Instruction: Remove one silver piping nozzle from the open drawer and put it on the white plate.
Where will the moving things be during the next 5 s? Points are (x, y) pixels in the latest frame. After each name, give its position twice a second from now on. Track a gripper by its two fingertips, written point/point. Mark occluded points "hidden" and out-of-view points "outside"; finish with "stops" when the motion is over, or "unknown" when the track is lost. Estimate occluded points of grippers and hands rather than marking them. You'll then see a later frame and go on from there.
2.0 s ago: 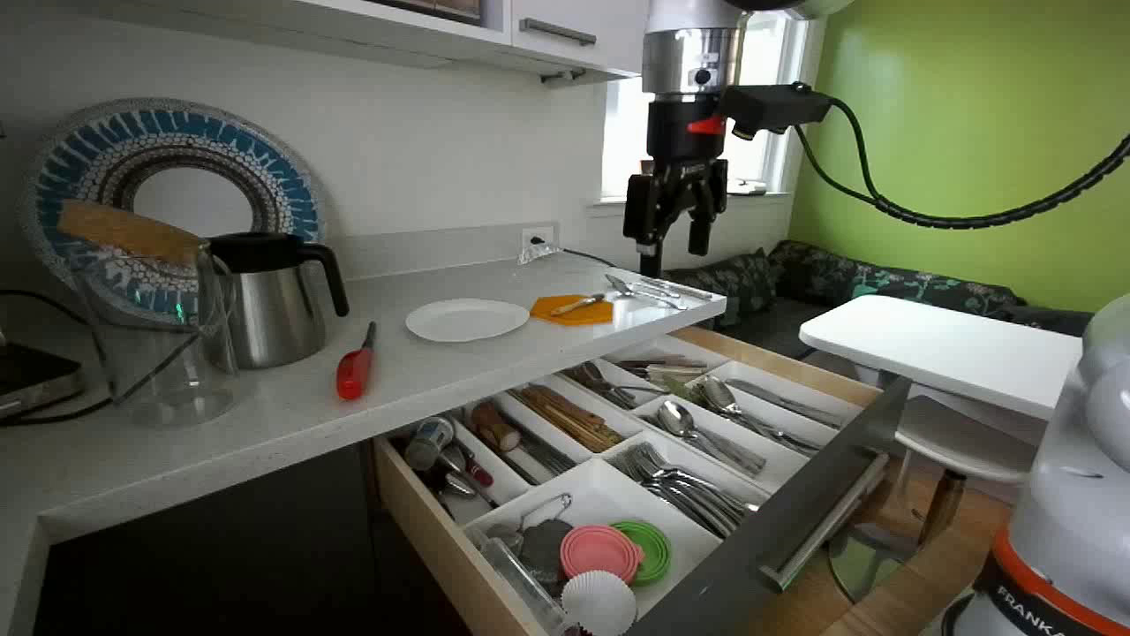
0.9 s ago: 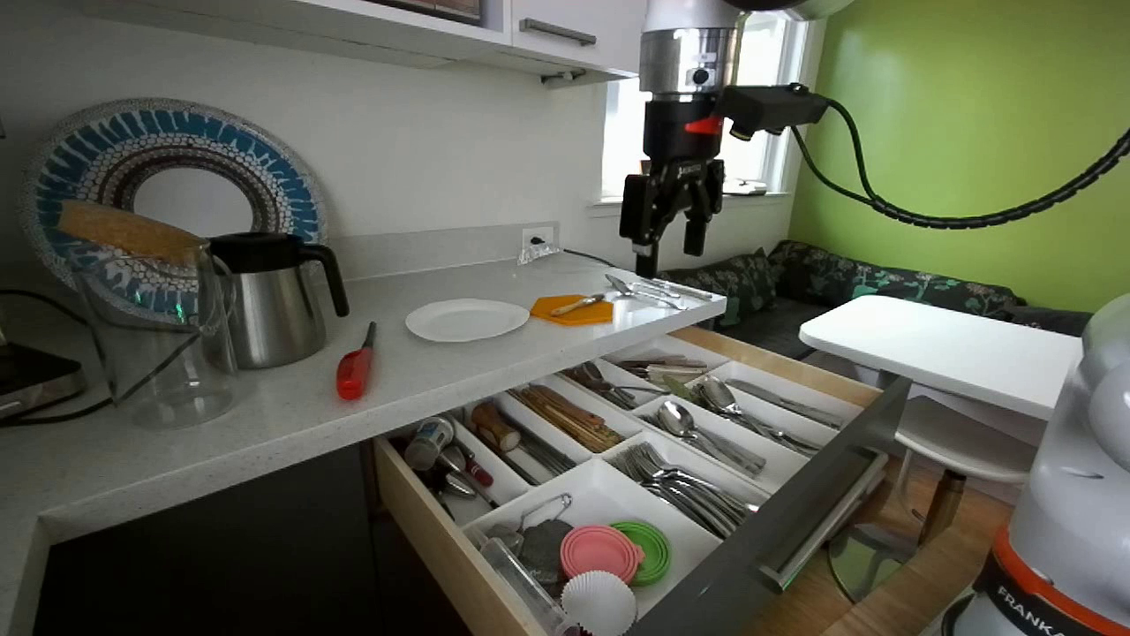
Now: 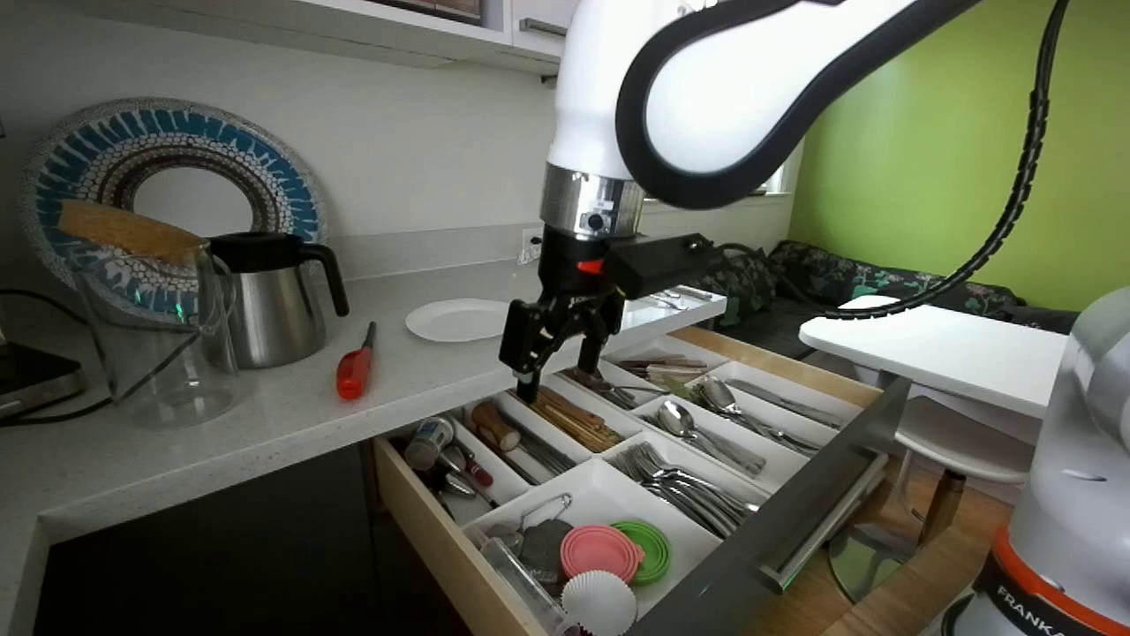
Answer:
gripper: (585, 369)/(531, 397) (558, 418)/(509, 450) (552, 427)/(506, 460) (548, 429)/(503, 463) (521, 429)/(484, 465) (483, 447)/(452, 477) (469, 461)/(450, 481) (462, 484)/(447, 500) (460, 471)/(446, 487) (452, 478)/(439, 494) (459, 486)/(445, 503)

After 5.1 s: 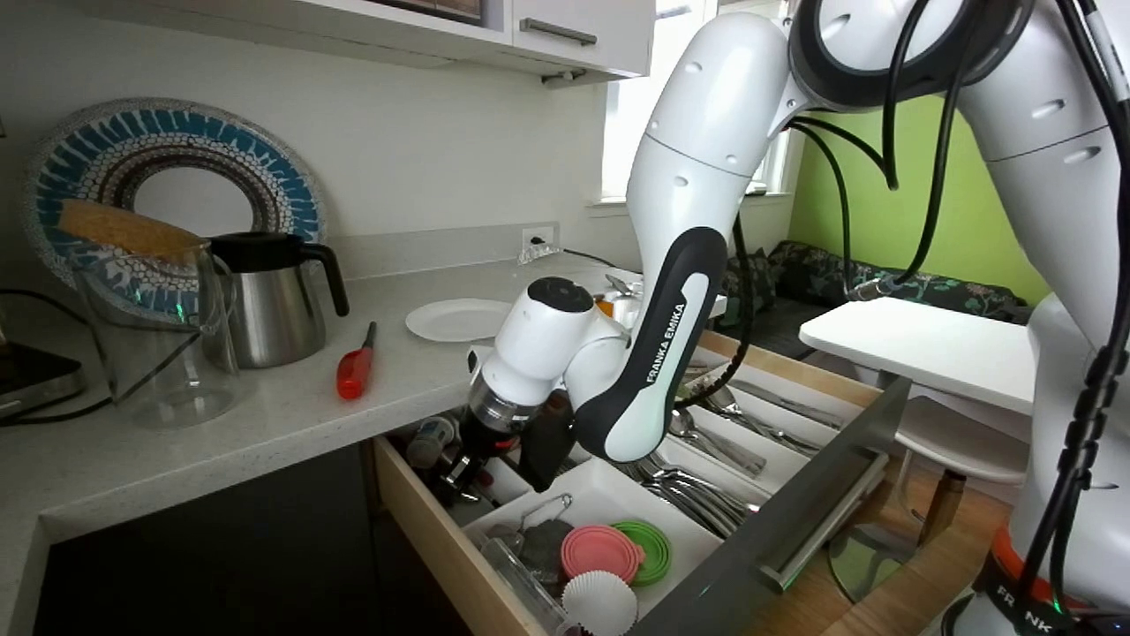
silver piping nozzle: (463, 495) (468, 500) (473, 501) (472, 472) (477, 450) (474, 388) (491, 313) (516, 296) (507, 301) (478, 308) (456, 313)
gripper: (459, 487)/(445, 504) (461, 495)/(452, 507) (466, 500)/(456, 511) (465, 466)/(456, 477) (476, 453)/(466, 462) (468, 389)/(457, 393) (489, 314)/(477, 313) (518, 291)/(505, 289) (519, 303)/(506, 299) (467, 313)/(453, 307) (447, 316)/(433, 311)

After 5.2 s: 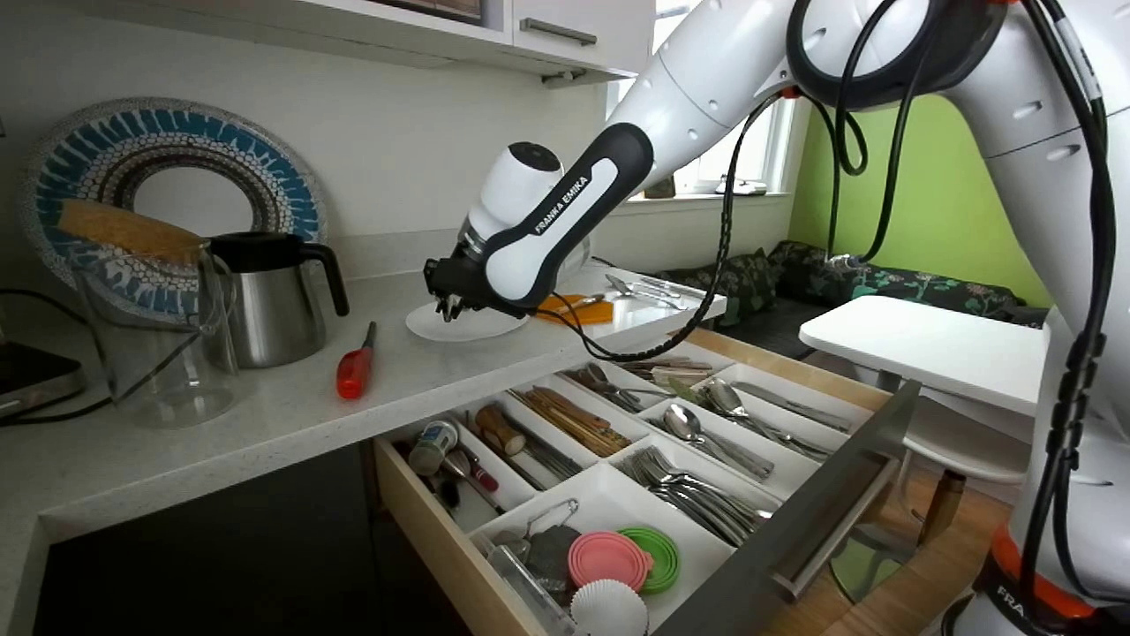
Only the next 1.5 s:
gripper: (453, 315)/(440, 310) (464, 327)/(445, 321) (474, 303)/(429, 292) (473, 266)/(418, 262)

